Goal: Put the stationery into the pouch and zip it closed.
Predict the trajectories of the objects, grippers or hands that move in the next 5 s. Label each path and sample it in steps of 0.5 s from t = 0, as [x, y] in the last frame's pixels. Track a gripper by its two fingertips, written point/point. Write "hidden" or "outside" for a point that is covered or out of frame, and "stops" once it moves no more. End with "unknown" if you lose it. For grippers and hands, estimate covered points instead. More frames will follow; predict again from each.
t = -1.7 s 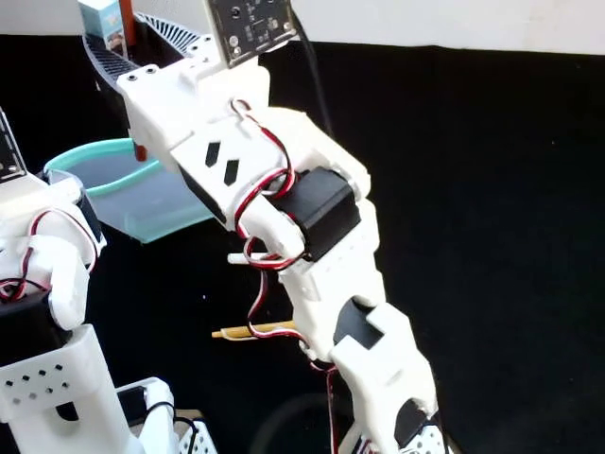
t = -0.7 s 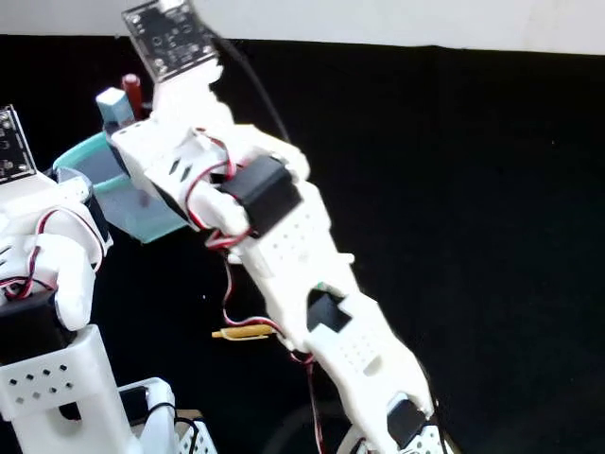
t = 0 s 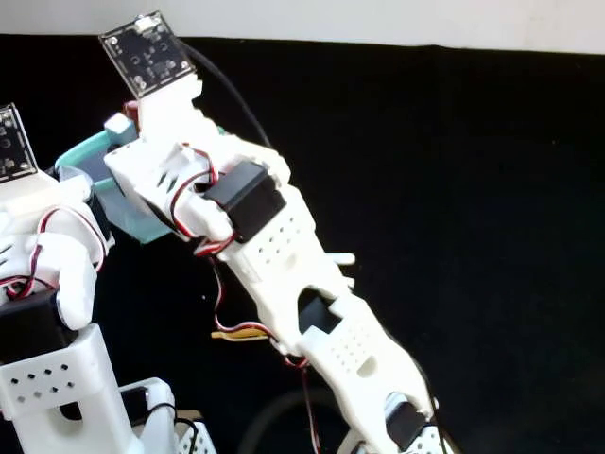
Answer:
red pen: [142, 165] [148, 170] [139, 208] [136, 218] stops
left gripper: [70, 178]/[80, 175] [63, 179]/[73, 177] [61, 180]/[72, 177] stops
right gripper: [113, 150]/[148, 131] [117, 135]/[157, 116] [125, 137]/[164, 116] [131, 143]/[169, 120] [135, 146]/[168, 120] [168, 184]/[196, 157] [209, 232]/[233, 203] [251, 279]/[269, 249] [265, 305]/[278, 274] [273, 326]/[281, 294] [281, 343]/[285, 312]

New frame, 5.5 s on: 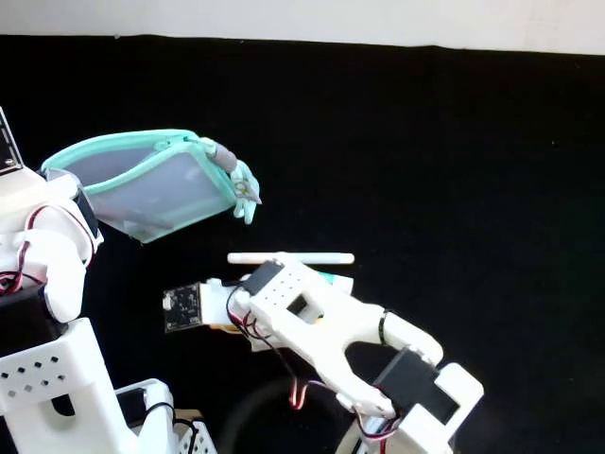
translucent teal zipper pouch: [150, 183] [150, 183] [150, 183] [150, 183] [150, 183] [154, 183] [160, 184] [162, 184] stops
yellow pen: [268, 325] [268, 319] [272, 304] [268, 283] [275, 266] [253, 191] [226, 118] [164, 75] [140, 69] [134, 97] [151, 143]
left gripper: [57, 180]/[67, 177] [57, 180]/[67, 177] [57, 180]/[67, 177] [57, 180]/[67, 177] [57, 180]/[67, 177] [65, 177]/[75, 174] [75, 174]/[85, 172] [78, 173]/[88, 171] [78, 173]/[88, 171] [79, 173]/[90, 171] [83, 172]/[94, 170]
right gripper: [276, 332]/[277, 319] [274, 325]/[275, 313] [274, 311]/[278, 298] [265, 288]/[272, 276] [268, 269]/[278, 258] [242, 195]/[257, 183] [210, 117]/[231, 104] [143, 65]/[166, 52] [117, 54]/[139, 40] [119, 95]/[139, 84] [136, 139]/[155, 128]

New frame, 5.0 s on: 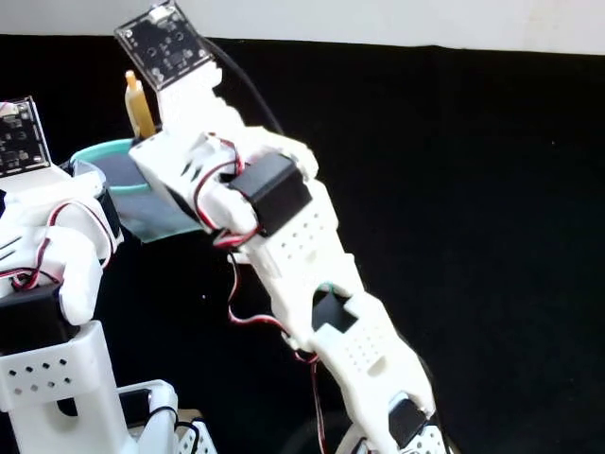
yellow pen: [151, 143] hidden hidden [188, 218] [188, 218] [188, 218] [188, 218] [188, 216] [190, 212] stops
left gripper: [83, 172]/[94, 170] [83, 172]/[94, 170] [83, 172]/[94, 170] [83, 172]/[94, 170] [83, 172]/[94, 170] [83, 172]/[94, 170] [83, 172]/[94, 170] [82, 170]/[93, 168] [78, 163]/[89, 161] stops
right gripper: [136, 139]/[155, 128] [135, 150]/[165, 129] [182, 108]/[216, 87] [244, 72]/[280, 56] [302, 87]/[338, 73] [318, 147]/[349, 128] [331, 204]/[357, 182] [339, 249]/[359, 222] [338, 263]/[355, 236] [333, 276]/[346, 245] [329, 289]/[337, 255]

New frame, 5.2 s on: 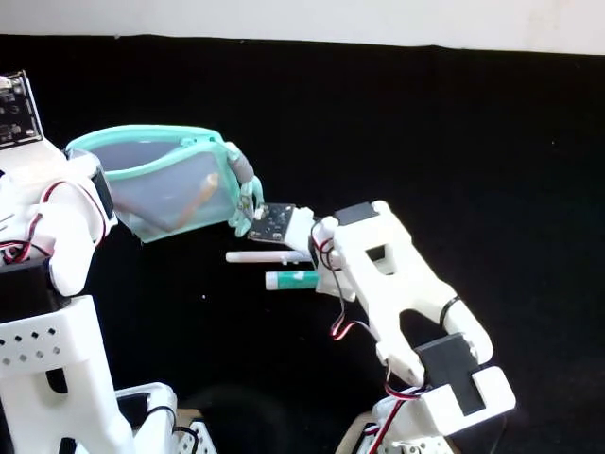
green and white glue stick: [302, 280] [302, 281] [302, 285] [302, 293] [312, 292] [340, 273] [352, 221] [335, 134] [272, 90] [207, 68] [158, 78]
white pastel pen: [289, 256] [268, 261] stops
right gripper: [327, 294]/[334, 259] [315, 296]/[320, 264] [311, 297]/[314, 272] [312, 303]/[315, 285] [318, 304]/[324, 285] [339, 286]/[351, 270] [349, 240]/[367, 229] [328, 154]/[350, 146] [256, 114]/[287, 105] [188, 93]/[223, 83] [142, 104]/[175, 91]

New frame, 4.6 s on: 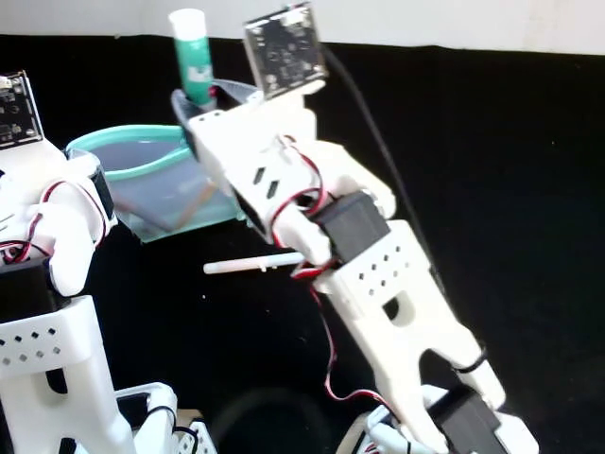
translucent teal zipper pouch: [161, 180] [161, 180] [160, 183] [157, 186] [152, 189] [150, 189] [154, 192] [154, 191] [153, 191] [154, 188] [154, 184]
green and white glue stick: [196, 68] [152, 79] [132, 100] [127, 118] [115, 127] [107, 128] [105, 140] [100, 139] [101, 135] [111, 110] [114, 101]
left gripper: [76, 161]/[86, 159] [76, 161]/[86, 159] [75, 161]/[86, 159] [70, 162]/[80, 160] [61, 164]/[71, 161] [59, 164]/[69, 161] [66, 163]/[77, 160] stops
right gripper: [177, 94]/[212, 82] [137, 105]/[169, 92] [120, 126]/[150, 111] [116, 144]/[145, 129] [105, 154]/[134, 138] [98, 155]/[127, 138] [105, 166]/[131, 148] [105, 168]/[130, 148] [103, 165]/[130, 145] [112, 142]/[139, 124] [113, 136]/[141, 118]

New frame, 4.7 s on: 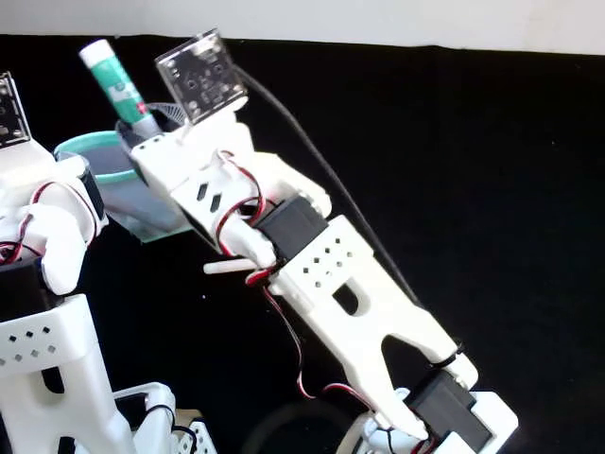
green and white glue stick: [120, 90] [109, 112] [97, 133] [91, 125] [87, 118] [90, 122] [95, 122] [99, 122] [94, 113] [78, 85] [86, 106]
right gripper: [119, 124]/[147, 107] [108, 146]/[136, 128] [97, 167]/[125, 149] [91, 157]/[119, 140] [88, 151]/[117, 133] [91, 155]/[119, 136] [96, 155]/[124, 137] [101, 155]/[129, 138] [95, 147]/[122, 127] [78, 124]/[108, 102] [89, 141]/[115, 121]

